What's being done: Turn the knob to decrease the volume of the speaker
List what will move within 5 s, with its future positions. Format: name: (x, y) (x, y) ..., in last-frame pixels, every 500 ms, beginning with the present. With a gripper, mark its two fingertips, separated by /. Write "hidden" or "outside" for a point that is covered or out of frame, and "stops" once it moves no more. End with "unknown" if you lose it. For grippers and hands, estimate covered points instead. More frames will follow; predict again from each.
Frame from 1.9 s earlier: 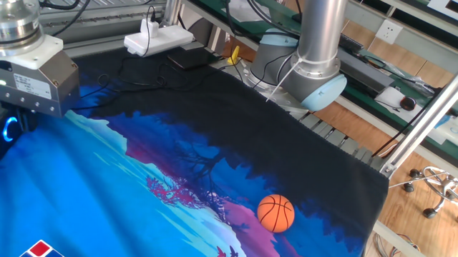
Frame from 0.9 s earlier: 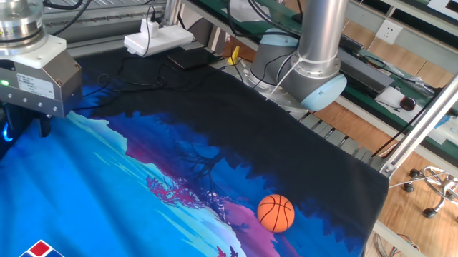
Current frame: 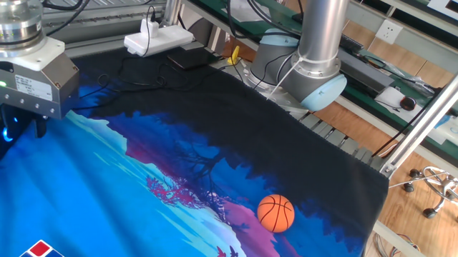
robot gripper: (41, 136)/(8, 128) (41, 138)/(8, 128) (40, 139)/(7, 130) (38, 142)/(5, 133) (35, 147)/(3, 136) (36, 147)/(4, 135) (44, 138)/(10, 128) (49, 132)/(17, 121) (51, 129)/(21, 118) (46, 132)/(16, 120) (44, 133)/(14, 122)

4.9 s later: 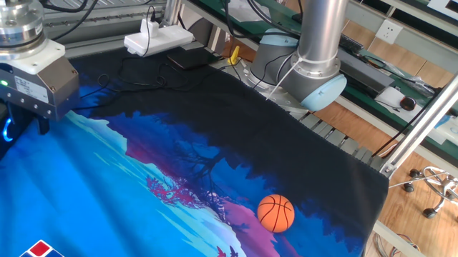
robot gripper: (44, 133)/(14, 121) (43, 134)/(14, 123) (43, 136)/(13, 124) (41, 137)/(11, 126) (39, 140)/(8, 128) (37, 144)/(5, 132) (38, 142)/(7, 130) (40, 139)/(8, 128) (44, 136)/(13, 124) (49, 133)/(18, 121) (51, 131)/(21, 119)

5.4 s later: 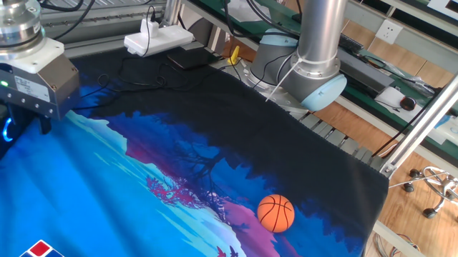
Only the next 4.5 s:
robot gripper: (46, 133)/(15, 121) (42, 137)/(12, 125) (41, 139)/(11, 127) (37, 142)/(7, 130) (33, 146)/(3, 133) (35, 140)/(4, 128) (38, 133)/(5, 122) (41, 127)/(6, 116) (43, 101)/(25, 96) (44, 85)/(37, 84)

